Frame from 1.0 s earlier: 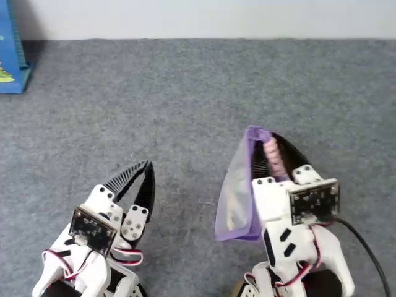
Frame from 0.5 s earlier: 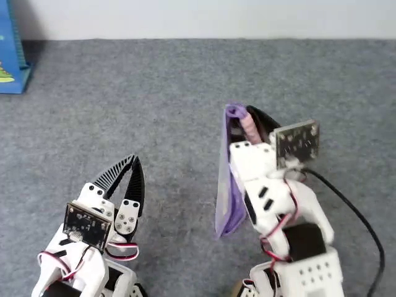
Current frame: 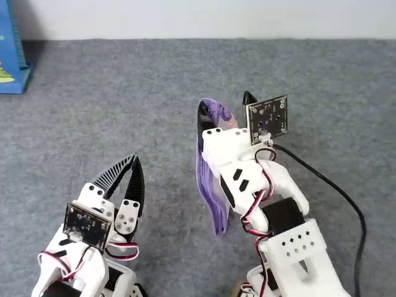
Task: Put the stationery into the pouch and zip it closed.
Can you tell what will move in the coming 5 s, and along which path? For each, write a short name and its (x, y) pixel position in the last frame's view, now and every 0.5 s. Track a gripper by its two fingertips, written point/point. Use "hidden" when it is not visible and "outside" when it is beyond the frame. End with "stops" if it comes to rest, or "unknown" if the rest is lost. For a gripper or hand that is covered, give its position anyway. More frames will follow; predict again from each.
clear pouch with purple trim: (218, 165) (210, 197) (210, 213) (208, 177) (193, 162) (184, 162) (171, 170) (156, 179) (153, 181) stops
left gripper: (134, 155)/(137, 156) (134, 155)/(137, 156) (134, 155)/(137, 156) (134, 155)/(137, 156) (134, 155)/(137, 156) (134, 156)/(137, 157) (117, 157)/(120, 158) (95, 157)/(98, 157) (90, 172)/(94, 172) (100, 185)/(103, 186) (108, 200)/(111, 200)
right gripper: (202, 101)/(246, 92) (182, 155)/(226, 135) (181, 176)/(225, 154) (183, 127)/(228, 117) (167, 96)/(209, 90) (170, 85)/(211, 82) (193, 107)/(232, 103) (220, 135)/(256, 129) (242, 181)/(262, 175) (253, 194)/(263, 192) (259, 210)/(263, 209)

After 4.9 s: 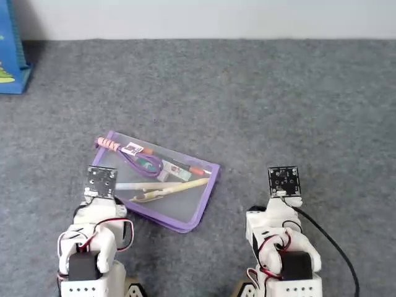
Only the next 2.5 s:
left gripper: (106, 197)/(110, 198) (115, 209)/(119, 210) (105, 207)/(109, 207) (102, 207)/(106, 207) (99, 207)/(103, 208) (98, 207)/(101, 208)
right gripper: (256, 208)/(260, 207) (271, 217)/(275, 217) stops

